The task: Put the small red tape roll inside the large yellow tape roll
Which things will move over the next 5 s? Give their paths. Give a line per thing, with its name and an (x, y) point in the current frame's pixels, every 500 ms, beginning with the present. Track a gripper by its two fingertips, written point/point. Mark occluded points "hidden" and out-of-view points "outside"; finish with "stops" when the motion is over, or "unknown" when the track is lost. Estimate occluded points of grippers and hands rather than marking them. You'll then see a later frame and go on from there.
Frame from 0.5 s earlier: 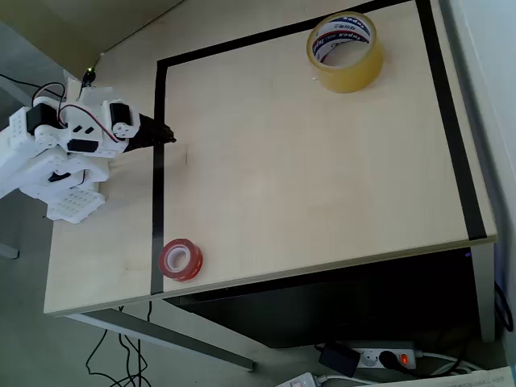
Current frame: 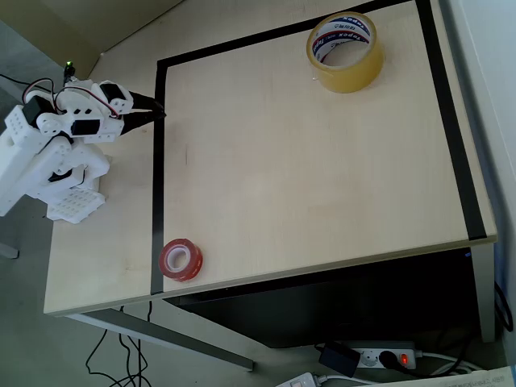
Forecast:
small red tape roll: (181, 260) (181, 260) (181, 260) (181, 260) (181, 260) (181, 260) (181, 260) (181, 260) (177, 260) (182, 231) (226, 137)
gripper: (163, 113)/(163, 113) (161, 135)/(161, 135) (166, 187)/(174, 185) (145, 215)/(162, 215) (121, 229)/(138, 232) (127, 250)/(143, 256) (141, 245)/(159, 248) (148, 253)/(165, 257) (157, 259)/(172, 263) (162, 251)/(167, 251) (226, 135)/(231, 132)

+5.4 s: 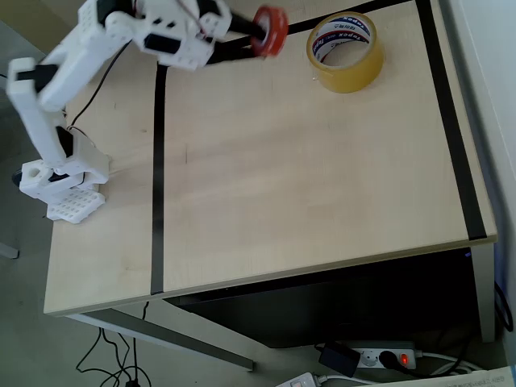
small red tape roll: (269, 31) (294, 0) (323, 21) (330, 38) (342, 55) stops
gripper: (269, 51)/(273, 44) (300, 7)/outside (322, 41)/(325, 34) (326, 51)/(333, 39) (309, 60)/(311, 57) (249, 90)/(249, 90) (208, 81)/(208, 81) (209, 124)/(209, 124) (192, 132)/(192, 132) (181, 141)/(181, 141) (176, 154)/(176, 154)

